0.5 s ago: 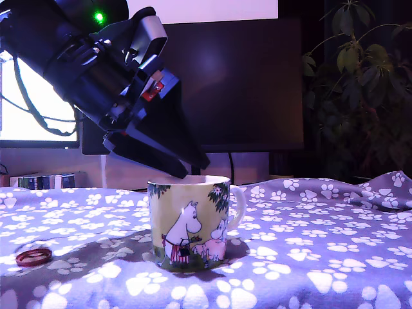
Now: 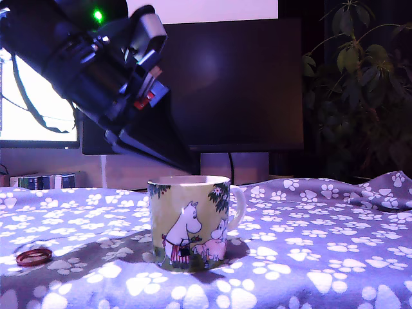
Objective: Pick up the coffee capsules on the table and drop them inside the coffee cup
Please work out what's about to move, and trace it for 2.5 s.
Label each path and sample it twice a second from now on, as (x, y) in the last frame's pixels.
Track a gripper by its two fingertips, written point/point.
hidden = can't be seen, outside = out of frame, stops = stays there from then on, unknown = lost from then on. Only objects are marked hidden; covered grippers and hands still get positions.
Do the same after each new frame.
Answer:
gripper: (195, 170)/(196, 169) (177, 124)/(177, 124) (127, 127)/(127, 127) (68, 134)/(68, 134) (9, 123)/(9, 123) outside

